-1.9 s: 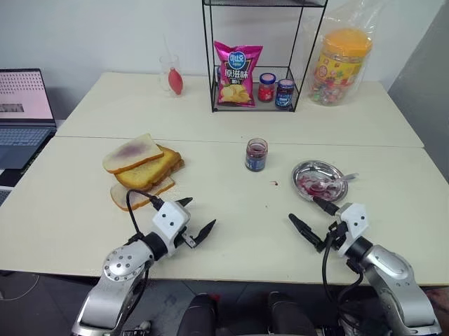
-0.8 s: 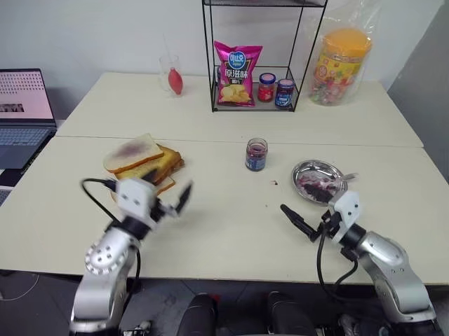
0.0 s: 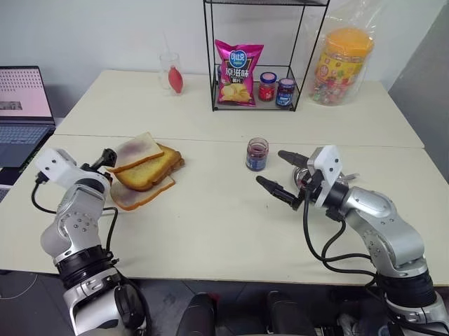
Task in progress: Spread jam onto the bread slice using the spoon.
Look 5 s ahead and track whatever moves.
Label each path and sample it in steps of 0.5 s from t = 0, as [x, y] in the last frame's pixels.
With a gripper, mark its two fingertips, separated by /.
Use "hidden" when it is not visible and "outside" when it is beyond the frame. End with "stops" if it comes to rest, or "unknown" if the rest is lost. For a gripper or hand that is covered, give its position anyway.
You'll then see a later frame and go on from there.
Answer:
white bread slice: [133, 153] [133, 153] [132, 151] [136, 146] [199, 164] [231, 196] [240, 210] [244, 209] [243, 209] stops
left gripper: [109, 150]/[113, 158] [115, 154]/[116, 163] [114, 158]/[116, 162] [113, 143]/[115, 146] [181, 146]/[181, 149] [220, 172]/[220, 175] [240, 188]/[239, 190] [243, 175]/[244, 183] [233, 149]/[237, 170] [245, 158]/[250, 194] [258, 172]/[262, 214]
right gripper: [256, 178]/[278, 153] [255, 181]/[274, 153] [254, 200]/[265, 163] [262, 189]/[270, 155] [279, 197]/[289, 164] [289, 213]/[299, 180] [291, 228]/[302, 195] [295, 225]/[309, 195] [305, 202]/[327, 179] [338, 177]/[364, 174] [350, 165]/[362, 171]

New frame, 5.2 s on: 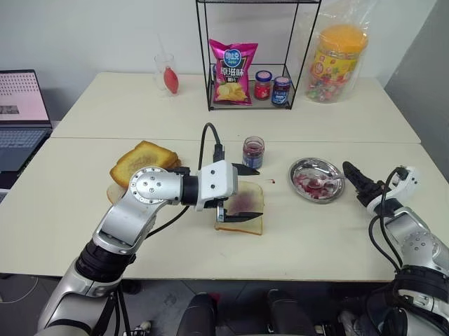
clear plastic spoon: [329, 180] [327, 179] [326, 178] [325, 168] [310, 137] [260, 120] [254, 133] [252, 141] [255, 137] [258, 134] [258, 133]
left gripper: [260, 173]/[263, 214] [259, 173]/[262, 213] [257, 173]/[262, 211] [244, 166]/[252, 204] [210, 150]/[228, 179] [194, 152]/[217, 174] [197, 150]/[219, 173] stops
right gripper: [345, 163]/[347, 169] [340, 162]/[342, 167] [336, 160]/[338, 165] [341, 149]/[342, 154] [323, 111]/[324, 116] [261, 91]/[262, 96] [252, 111]/[253, 115] [248, 122]/[249, 126] [255, 119]/[257, 123] [262, 116]/[263, 121] [266, 113]/[268, 118]

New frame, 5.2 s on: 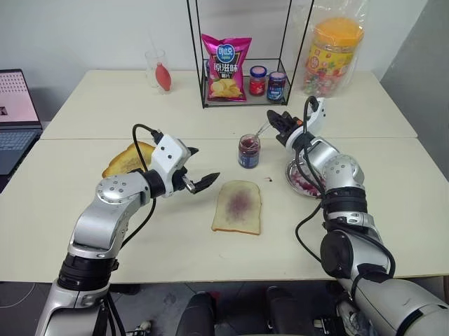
clear plastic spoon: [258, 133] [259, 133] [259, 134] [260, 135] [261, 135] [262, 133] [263, 125] [245, 132] [245, 156] [244, 179] [237, 183]
left gripper: [199, 150]/[220, 173] [200, 148]/[221, 171] [202, 146]/[223, 169] [204, 145]/[224, 169] [205, 144]/[226, 168] [206, 142]/[227, 166] [206, 142]/[227, 166] [191, 169]/[208, 198] [195, 184]/[210, 215] [200, 199]/[212, 231] [199, 197]/[211, 230]
right gripper: [268, 111]/[269, 117] [269, 112]/[271, 118] [270, 113]/[272, 119] [272, 115]/[273, 120] [275, 115]/[276, 121] [278, 114]/[279, 120] [281, 106]/[281, 113] [261, 101]/[263, 106] [253, 127]/[254, 132] [244, 153]/[246, 157] [240, 155]/[241, 159]

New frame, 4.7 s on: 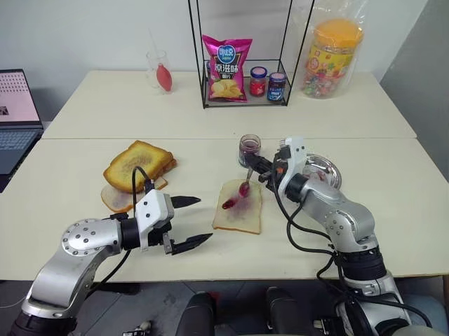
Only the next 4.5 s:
clear plastic spoon: [247, 180] [234, 185] [238, 190] [248, 184] [242, 194] [258, 180] [289, 159] [330, 164] [324, 170] [321, 174]
left gripper: [201, 200]/[213, 234] [198, 197]/[210, 229] [197, 197]/[211, 229] [199, 196]/[212, 228] [201, 197]/[214, 230] [204, 192]/[217, 225] [230, 176]/[243, 211] [269, 170]/[282, 206] [279, 166]/[292, 200] [280, 163]/[294, 197]
right gripper: [246, 155]/[247, 160] [238, 157]/[240, 161] [245, 165]/[246, 169] [257, 157]/[259, 162] [249, 169]/[251, 173] [269, 154]/[271, 160] [309, 134]/[310, 141] [350, 144]/[351, 151] [339, 151]/[341, 158] [332, 156]/[334, 163]

